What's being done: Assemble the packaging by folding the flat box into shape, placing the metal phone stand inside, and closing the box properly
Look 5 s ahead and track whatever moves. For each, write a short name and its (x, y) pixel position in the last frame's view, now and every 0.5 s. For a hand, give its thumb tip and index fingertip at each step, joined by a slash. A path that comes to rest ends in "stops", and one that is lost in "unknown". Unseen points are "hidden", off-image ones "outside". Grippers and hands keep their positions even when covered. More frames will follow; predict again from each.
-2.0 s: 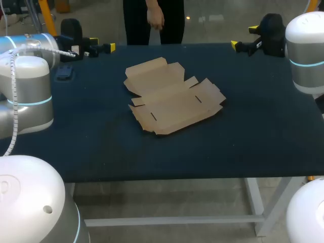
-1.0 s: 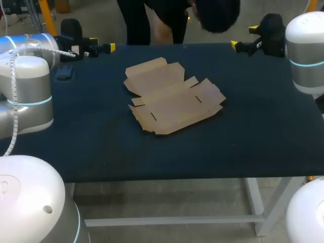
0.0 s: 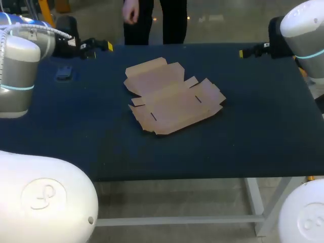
human hand: (135, 21)/(131, 24) (73, 71)/(60, 75) (75, 74)/(63, 77) (97, 42)/(84, 43) outside outside outside outside outside outside outside
robot's left gripper: (100, 51) (98, 58) (99, 57) (99, 65) (102, 70) (104, 72) (104, 73) (104, 75) (105, 76) (103, 78) (103, 79)
robot's right gripper: (253, 52) (261, 58) (260, 58) (252, 64) (240, 73) (231, 83) (225, 89) (220, 94) (217, 97) (216, 104) (218, 111)

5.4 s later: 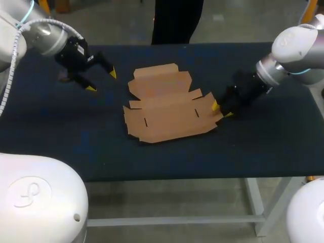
brown cardboard box blank: (168, 106) (167, 106) (167, 106) (166, 107) (166, 110) (166, 113) stops
robot's right gripper: (221, 111) (221, 102) (215, 101) (212, 102) (214, 107) (214, 113) (214, 116) (213, 116) (223, 106) (234, 93) (238, 82)

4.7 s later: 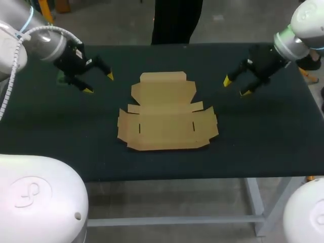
robot's left gripper: (99, 82) (99, 87) (103, 94) (102, 93) (110, 94) (115, 98) (118, 103) (119, 104) (119, 105) (120, 107) (124, 107)
robot's right gripper: (236, 89) (237, 81) (234, 84) (233, 85) (230, 92) (225, 97) (219, 100) (215, 104) (212, 106) (208, 105) (207, 105)

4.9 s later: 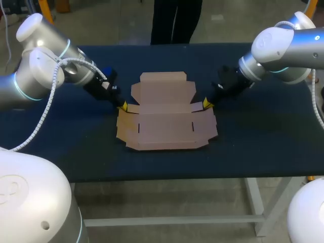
robot's left gripper: (123, 107) (126, 107) (127, 107) (128, 107) (130, 105) (134, 106) (136, 105) (139, 106) (140, 106) (143, 106) (144, 107)
robot's right gripper: (207, 105) (206, 105) (207, 106) (204, 105) (201, 104) (198, 103) (194, 103) (193, 104) (191, 104) (189, 104) (188, 105)

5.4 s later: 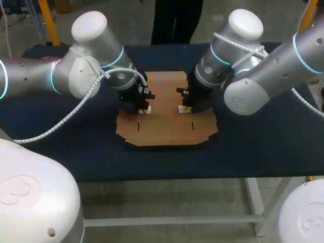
robot's left gripper: (144, 109) (144, 109) (138, 101) (130, 97) (125, 98) (114, 105) (106, 114) (97, 126) (96, 140) (102, 146) (109, 147)
robot's right gripper: (187, 108) (187, 108) (194, 102) (204, 98) (215, 100) (226, 104) (230, 112) (232, 123) (233, 136) (233, 141) (228, 144)

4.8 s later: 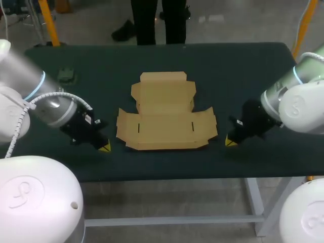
robot's left gripper: (106, 147) (112, 148) (116, 147) (116, 146) (117, 145) (118, 145) (123, 146) (126, 147) (127, 146) (128, 144) (129, 141)
robot's right gripper: (230, 143) (224, 145) (218, 144) (213, 143) (210, 141) (209, 140) (209, 141) (209, 140) (208, 139) (206, 138) (205, 137)

